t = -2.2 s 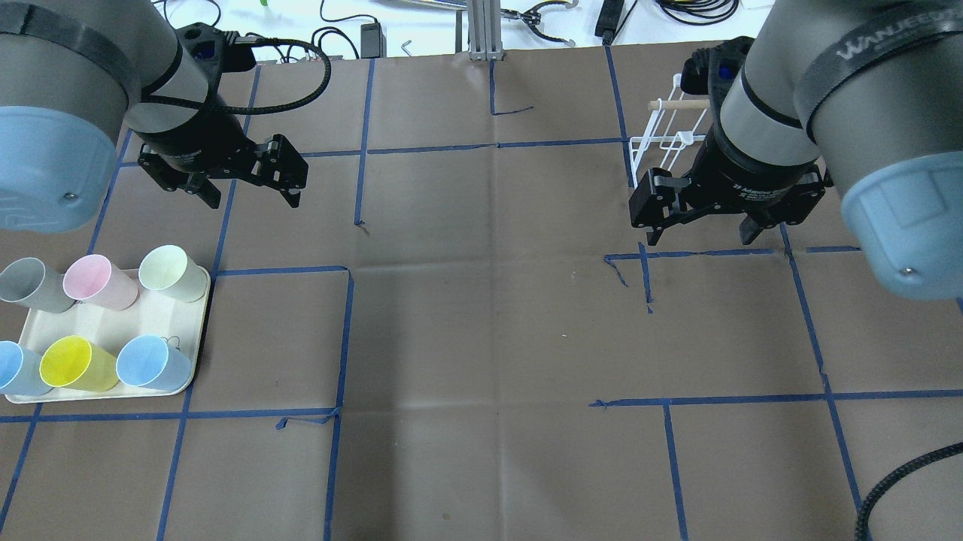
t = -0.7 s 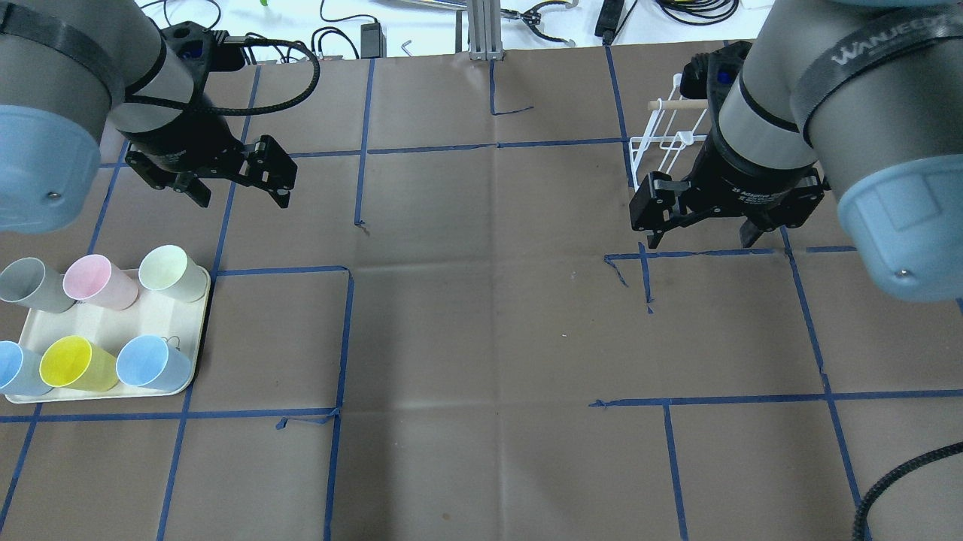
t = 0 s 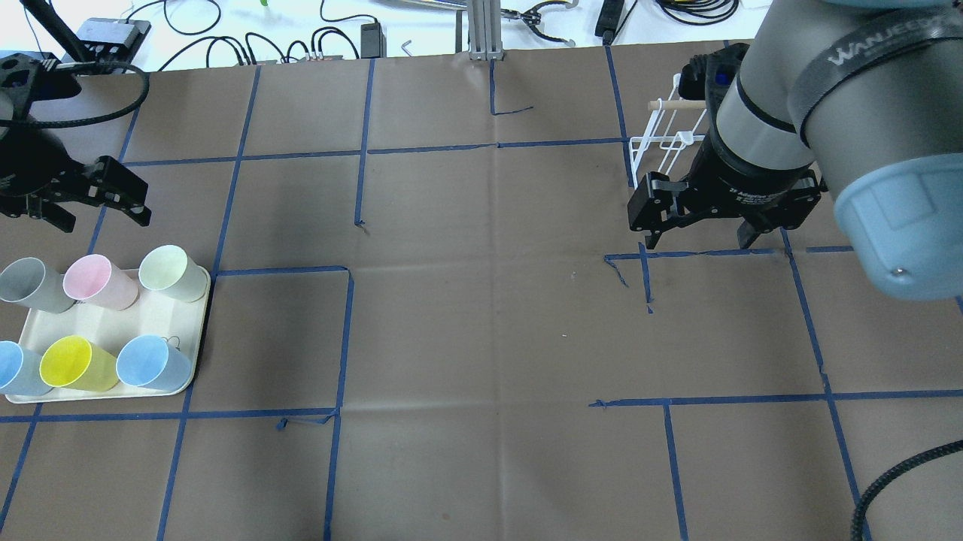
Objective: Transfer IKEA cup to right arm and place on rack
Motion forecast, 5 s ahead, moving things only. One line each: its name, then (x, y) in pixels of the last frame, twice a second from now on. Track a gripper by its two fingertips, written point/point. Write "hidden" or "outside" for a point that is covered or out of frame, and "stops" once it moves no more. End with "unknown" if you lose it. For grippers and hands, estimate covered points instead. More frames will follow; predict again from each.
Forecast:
white cup: (173, 274) (173, 274) (173, 274) (173, 274) (173, 274) (173, 275) (164, 276) (146, 261) (162, 202) (208, 145) (289, 110)
robot's left gripper: (75, 225)/(145, 219) (72, 247)/(138, 240) (120, 258)/(179, 252) (154, 273)/(208, 269) (160, 277)/(213, 275) (160, 278)/(210, 277) (178, 275)/(190, 275) (161, 257)/(162, 257) (158, 183)/(160, 184) (254, 135)/(256, 136) (338, 84)/(339, 84)
robot's right gripper: (651, 242)/(735, 243) (650, 242)/(734, 243) (650, 241)/(734, 242) (650, 242)/(734, 242) (648, 242)/(731, 243) (646, 240)/(729, 241) (637, 238)/(715, 240) (611, 187)/(682, 190) (564, 157)/(627, 176) (547, 118)/(595, 164) (545, 122)/(573, 178)

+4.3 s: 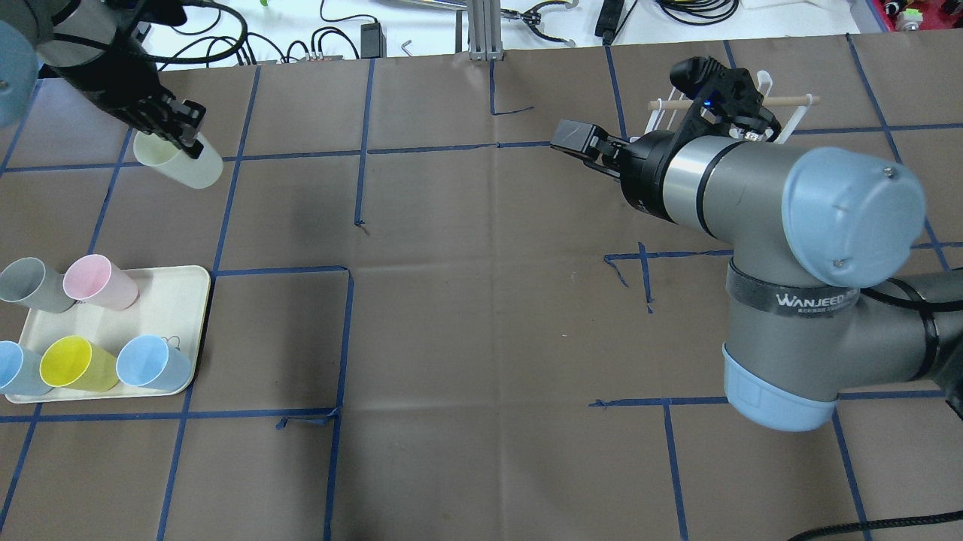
white cup: (179, 158) (260, 122) (340, 87) (407, 86) (454, 135) (479, 164) (488, 178) stops
robot's left gripper: (212, 147)/(213, 147) (314, 106)/(315, 106) (378, 68)/(379, 68) (415, 100)/(416, 101) (453, 154)/(454, 155) (481, 193)/(482, 193) (486, 203)/(487, 204) (494, 207)/(495, 208) (494, 206)/(495, 207) (494, 204)/(495, 205) (484, 192)/(495, 203)
robot's right gripper: (554, 133)/(609, 170) (545, 114)/(581, 168) (559, 118)/(568, 182) (571, 150)/(560, 219) (566, 163)/(556, 231) (550, 153)/(548, 219) (536, 152)/(538, 216) (514, 153)/(519, 216) (507, 141)/(513, 205) (501, 144)/(507, 199) (500, 147)/(505, 194)

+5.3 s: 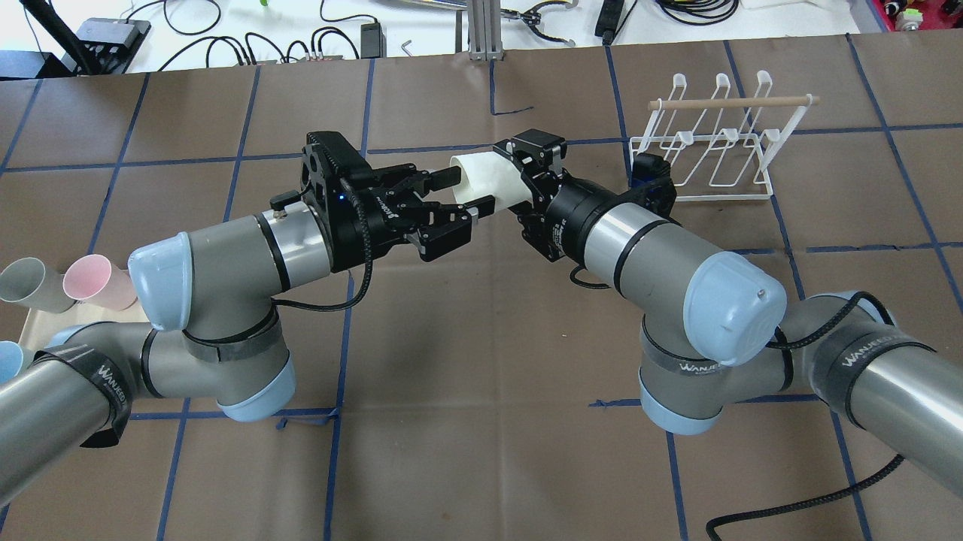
white cup: (492, 180) (493, 179) (532, 121) (596, 71) (647, 37) (660, 47) (672, 57) (677, 73) (671, 93) (670, 102) (671, 101)
robot's left gripper: (461, 172)/(491, 197) (406, 152)/(450, 182) (327, 147)/(376, 161) (274, 157)/(331, 150) (233, 189)/(306, 183) (204, 207)/(282, 202) (164, 218)/(239, 212) (110, 254)/(180, 250) (68, 307)/(135, 305) (97, 342)/(161, 340) (131, 356)/(190, 355)
robot's right gripper: (500, 147)/(506, 194) (506, 132)/(511, 179) (554, 69)/(561, 117) (614, 10)/(638, 45) outside/(689, 6) (683, 0)/(727, 3) (679, 19)/(722, 20) (670, 44)/(711, 46) (661, 56)/(716, 59) (662, 51)/(718, 54) (672, 17)/(732, 20)

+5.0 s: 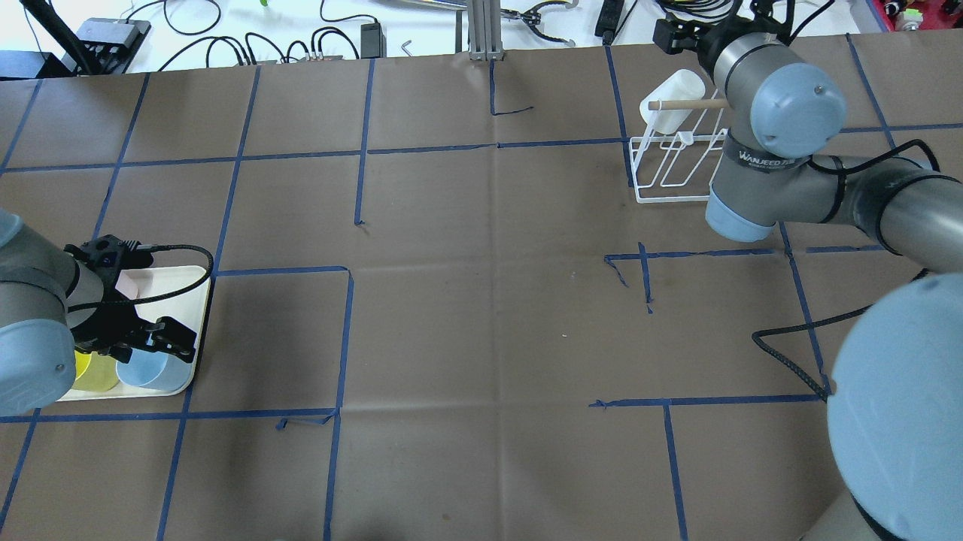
light blue cup: (154, 364) (154, 364) (149, 364) (138, 360) (131, 270) (198, 167) (273, 127) (343, 101) (412, 75) (439, 116) (476, 146)
robot's left gripper: (132, 356)/(191, 355) (136, 371)/(191, 367) (134, 366)/(181, 363) (150, 351)/(155, 351) (140, 275)/(141, 275) (210, 157)/(211, 157) (309, 73)/(310, 74) (360, 24)/(361, 25) (418, 86)/(419, 87) (460, 159)/(461, 161) (480, 173)/(481, 175)
robot's right gripper: (672, 12)/(734, 16) outside (621, 22)/(675, 57) (580, 52)/(606, 109) (573, 68)/(583, 134) (573, 81)/(579, 147) (578, 93)/(576, 163) (574, 114)/(572, 183) (557, 108)/(556, 177) (539, 100)/(534, 171) (520, 106)/(517, 176)

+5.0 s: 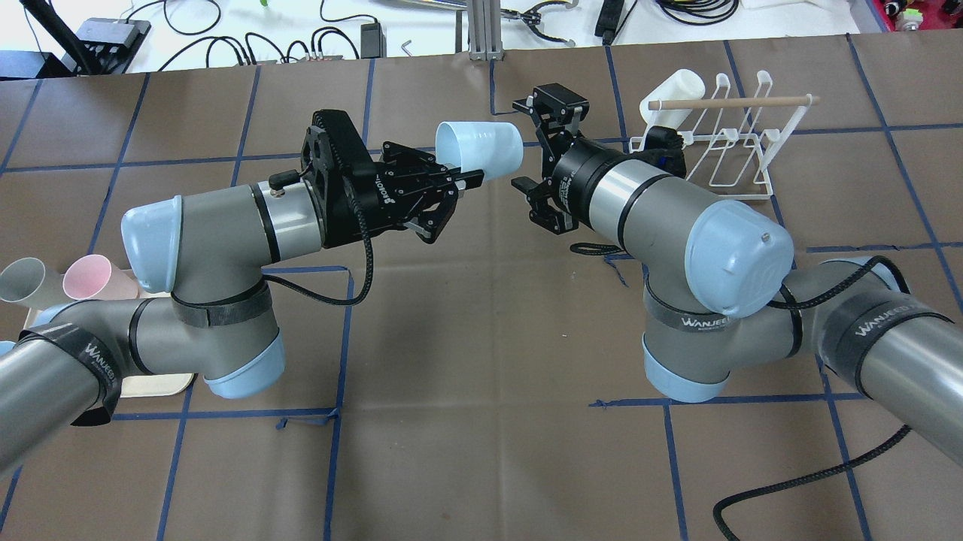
light blue cup: (479, 149) (479, 147) (479, 146) (479, 146) (479, 146) (477, 146) (475, 148) (480, 142) (527, 106) (608, 64) (696, 37)
robot's left gripper: (480, 173)/(481, 175) (479, 172)/(481, 173) (480, 171)/(481, 172) (480, 170)/(481, 171) (480, 170)/(481, 171) (480, 169)/(481, 171) (469, 156)/(488, 183) (444, 140)/(480, 188) (357, 106)/(399, 144) (260, 100)/(316, 109) (228, 160)/(295, 153)
robot's right gripper: (520, 106)/(517, 177) (510, 118)/(509, 188) (500, 117)/(499, 188) (495, 108)/(495, 179) (486, 110)/(487, 180) (479, 115)/(481, 171) (477, 115)/(479, 166) (479, 112)/(481, 163) (533, 68)/(539, 117) (620, 20)/(632, 64) outside/(734, 28)

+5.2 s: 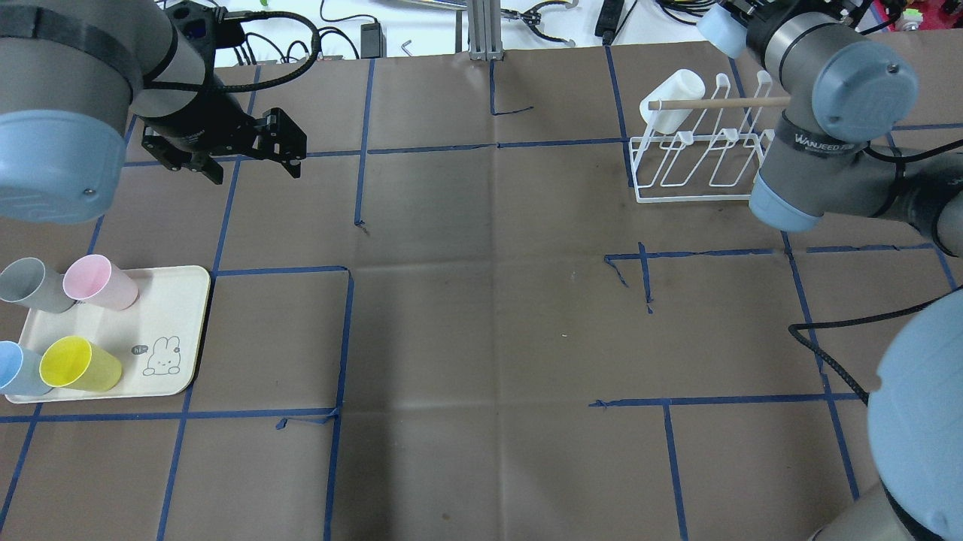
light blue cup: (728, 27) (761, 9) (772, 16) (773, 35) (770, 54) (762, 77) (749, 98) (749, 98) (749, 98) hidden hidden
robot's right gripper: outside/(759, 14) outside outside (761, 22)/(801, 28) (760, 40)/(801, 45) (755, 38)/(812, 45) (766, 15)/(825, 22) outside/(825, 4) (711, 20)/(775, 27) (648, 74)/(714, 75) (630, 144)/(704, 143)

